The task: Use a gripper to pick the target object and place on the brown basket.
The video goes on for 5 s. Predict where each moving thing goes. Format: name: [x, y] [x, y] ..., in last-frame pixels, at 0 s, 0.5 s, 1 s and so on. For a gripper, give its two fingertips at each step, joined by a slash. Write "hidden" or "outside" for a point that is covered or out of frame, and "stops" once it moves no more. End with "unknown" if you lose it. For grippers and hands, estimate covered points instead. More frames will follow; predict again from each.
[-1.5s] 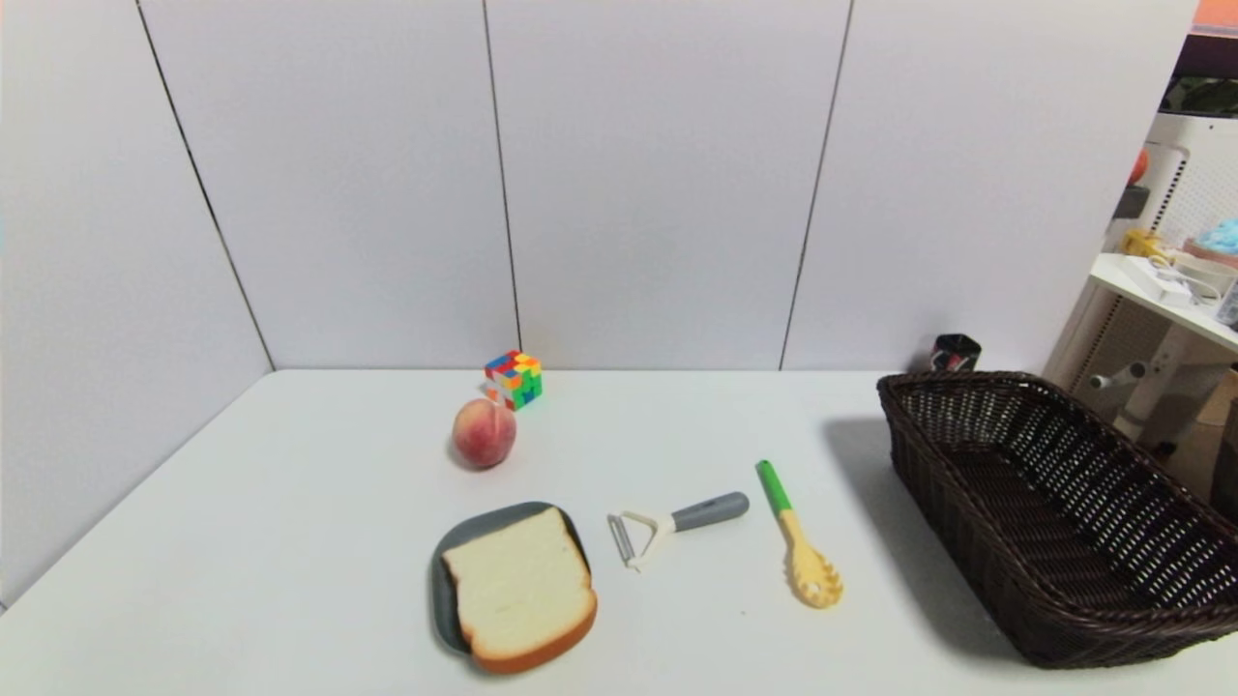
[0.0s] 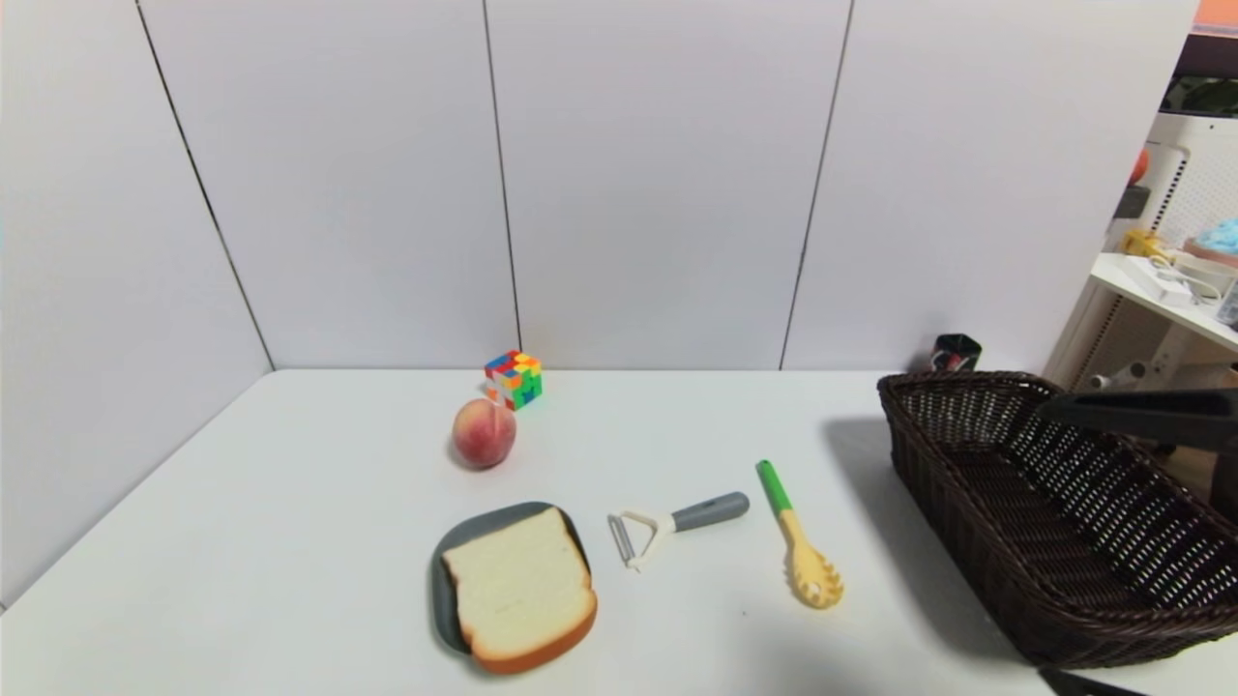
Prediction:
slice of bread: [518, 590] [518, 590] [518, 590] [518, 590] [518, 590] [518, 587] [519, 582] [520, 577] [563, 522] [753, 420] [926, 344]
black robot gripper: [1039, 408]/[1039, 671] [809, 518]/[842, 694] [702, 603]/[741, 694] [605, 618]/[652, 694] [545, 577]/[588, 685] [524, 557]/[559, 665] [523, 571]/[548, 643] [529, 588]/[541, 621] [575, 532]/[583, 554] [767, 425]/[766, 444] [942, 341]/[934, 357]

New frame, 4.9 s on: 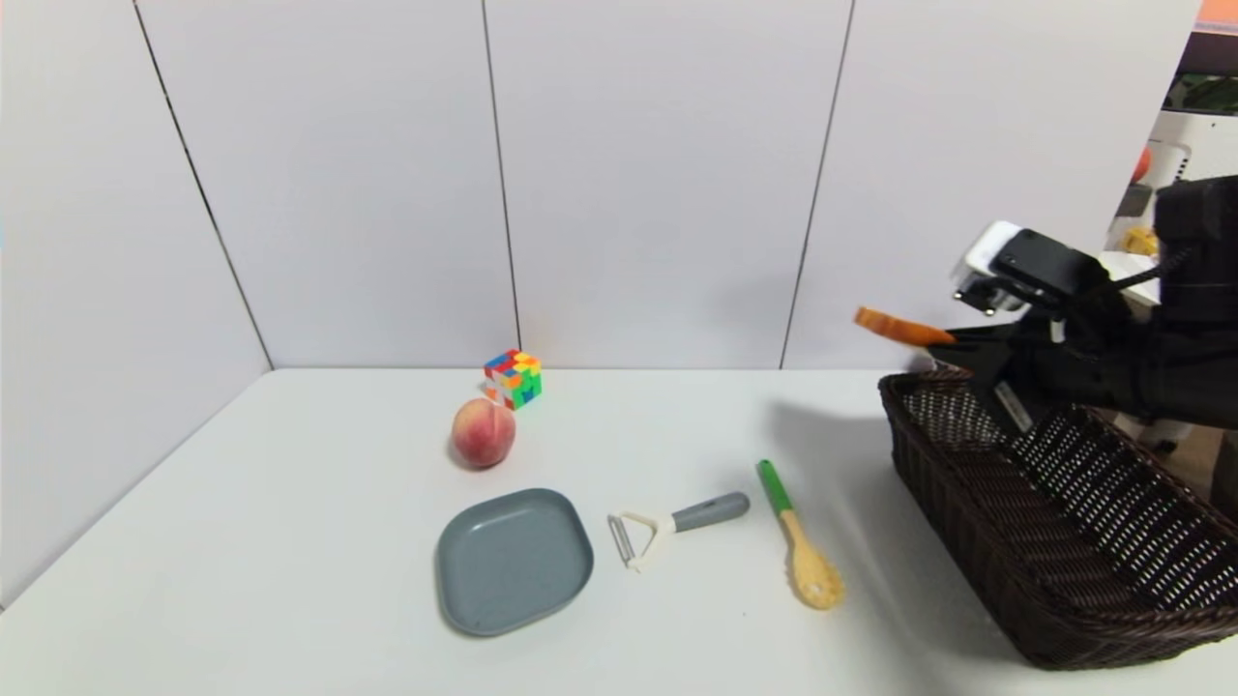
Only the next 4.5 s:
slice of bread: [917, 333] [982, 420] [1010, 478] [1008, 501] stops
black robot gripper: [932, 333]/[925, 348] [1001, 396]/[992, 414] [1044, 453]/[1024, 485] [1093, 533]/[1052, 599] outside outside outside outside outside outside

